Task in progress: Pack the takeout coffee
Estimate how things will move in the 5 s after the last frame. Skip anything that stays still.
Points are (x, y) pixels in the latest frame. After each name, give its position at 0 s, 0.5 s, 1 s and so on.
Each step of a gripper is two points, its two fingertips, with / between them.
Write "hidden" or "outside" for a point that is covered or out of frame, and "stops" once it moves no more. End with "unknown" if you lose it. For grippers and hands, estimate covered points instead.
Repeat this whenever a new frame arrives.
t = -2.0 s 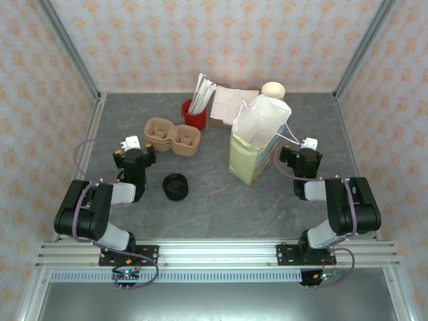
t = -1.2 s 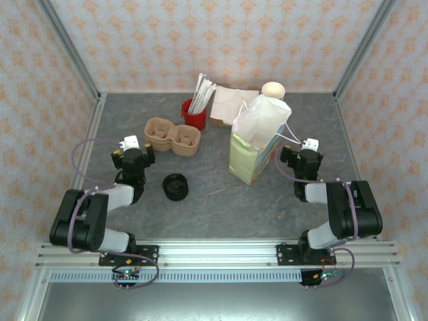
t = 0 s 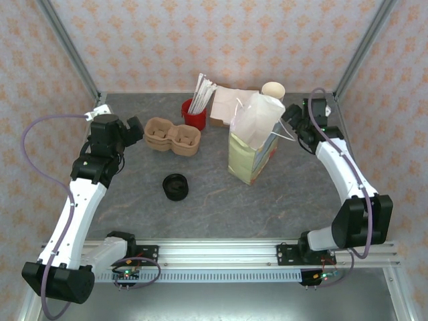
green and white paper bag: (255, 137) (246, 136) stops
green paper cup: (272, 96) (272, 96) (272, 96) (272, 96) (272, 96) (272, 96) (272, 96) (272, 96) (270, 95) (276, 86) (290, 99)
robot's right gripper: (290, 114)/(306, 129) (283, 110)/(300, 125) (284, 88)/(297, 101) (282, 88)/(291, 97) (282, 88)/(290, 95) (279, 89)/(287, 95) (279, 91)/(287, 97) (281, 94)/(285, 97) (282, 95)/(282, 95) (290, 83)/(290, 83) (306, 89)/(306, 89)

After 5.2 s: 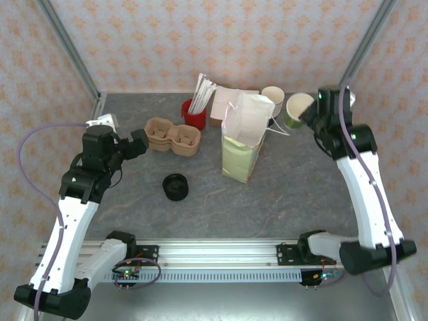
green paper cup: (298, 110) (276, 184) (248, 197) (231, 195) (228, 193) stops
black cup lid: (175, 185) (175, 185) (175, 185) (175, 185) (175, 185) (175, 185) (175, 185) (176, 185) (176, 184) (179, 180) (196, 169)
robot's left gripper: (113, 142)/(140, 133) (132, 162)/(156, 156) (137, 169)/(159, 159) (149, 173)/(171, 166) (150, 183)/(171, 177) (154, 186)/(173, 182) (158, 187)/(171, 183) (163, 187)/(169, 185) (164, 186)/(168, 185) (164, 183)/(166, 183) (183, 166)/(186, 166)
robot's right gripper: (315, 112)/(315, 112) (293, 180)/(293, 180) (259, 191)/(259, 191) (245, 191)/(245, 191) (240, 188)/(241, 189) (234, 186)/(243, 187) (232, 187)/(240, 188) (232, 185)/(241, 186) (236, 184)/(245, 185) (237, 181)/(246, 183) (230, 170)/(239, 171)

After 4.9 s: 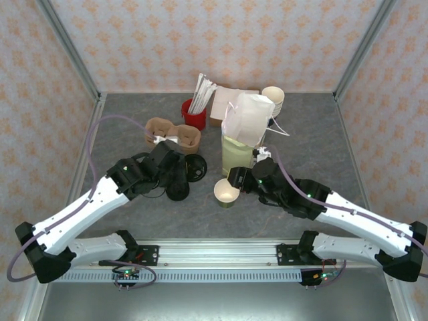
black cup lid: (193, 168) (208, 173) (210, 171) (211, 171) (212, 171) (215, 172) (226, 174) (234, 184) (232, 192) (228, 194) (227, 194)
robot's left gripper: (180, 167)/(182, 167) (193, 170)/(196, 170) (196, 169)/(198, 169) (197, 169)/(200, 169) (199, 169)/(202, 169) (199, 170)/(205, 170) (190, 159)/(204, 163) (207, 167)/(215, 182) (213, 186)/(215, 210) (217, 190)/(217, 206) (218, 191)/(218, 204)
robot's right gripper: (231, 172)/(240, 174) (226, 169)/(239, 172) (219, 173)/(233, 175) (217, 172)/(226, 173) (217, 172)/(225, 173) (224, 172)/(225, 172) (239, 173)/(239, 173) (247, 187)/(248, 187) (241, 194)/(241, 194) (238, 195)/(239, 195) (236, 195)/(237, 196)

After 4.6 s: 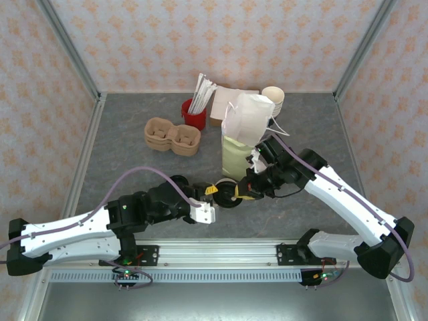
black cup lid: (227, 194) (227, 194) (227, 194) (226, 192) (219, 180) (213, 175) (218, 180) (224, 185) stops
robot's left gripper: (217, 190)/(218, 205) (218, 191)/(218, 204) (218, 197)/(218, 201) (220, 197)/(220, 198) (211, 182)/(213, 185) (206, 177)/(208, 179) (212, 180)/(213, 180) (218, 183)/(220, 183) (216, 184)/(218, 183) (214, 188)/(218, 186) (213, 190)/(217, 189)
robot's right gripper: (238, 195)/(238, 195) (236, 196)/(237, 196) (237, 196)/(237, 196) (236, 189)/(247, 193) (258, 176)/(268, 180) (253, 186)/(261, 190) (251, 184)/(259, 188) (247, 185)/(253, 190) (242, 182)/(248, 187) (240, 183)/(247, 188) (237, 183)/(245, 189)

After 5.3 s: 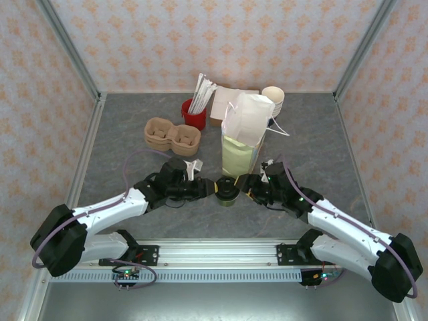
robot's left gripper: (213, 191)/(217, 189) (211, 191)/(221, 189) (213, 187)/(224, 185) (213, 190)/(224, 188) (214, 190)/(224, 188) (214, 190)/(224, 189) (216, 191)/(225, 189) (215, 190)/(225, 189) (216, 186)/(226, 184) (210, 173)/(223, 172) (183, 152)/(199, 148)
robot's right gripper: (236, 183)/(244, 189) (236, 185)/(245, 191) (232, 185)/(243, 192) (234, 186)/(244, 192) (235, 186)/(245, 192) (236, 188)/(246, 193) (235, 188)/(245, 193) (236, 187)/(246, 193) (235, 185)/(246, 191) (235, 180)/(247, 186) (244, 169)/(256, 173)

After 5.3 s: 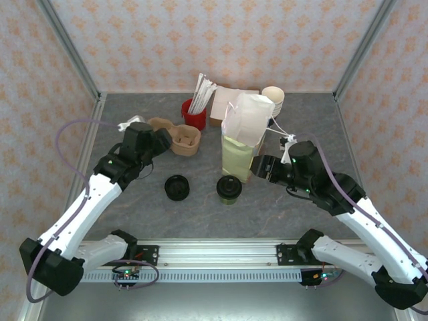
brown cardboard cup carriers: (173, 136) (173, 136) (173, 136) (173, 136) (173, 136) (173, 138) (170, 141) (171, 148) (170, 151) (169, 153) (169, 154)
robot's left gripper: (149, 144)/(165, 135) (141, 147)/(150, 138) (148, 140)/(153, 136) (150, 139)/(154, 135) (153, 135)/(154, 133) (154, 129)/(155, 129) (152, 129)/(152, 128) (149, 147)/(149, 147) (150, 152)/(150, 152) (150, 150)/(150, 149) (148, 155)/(148, 155)

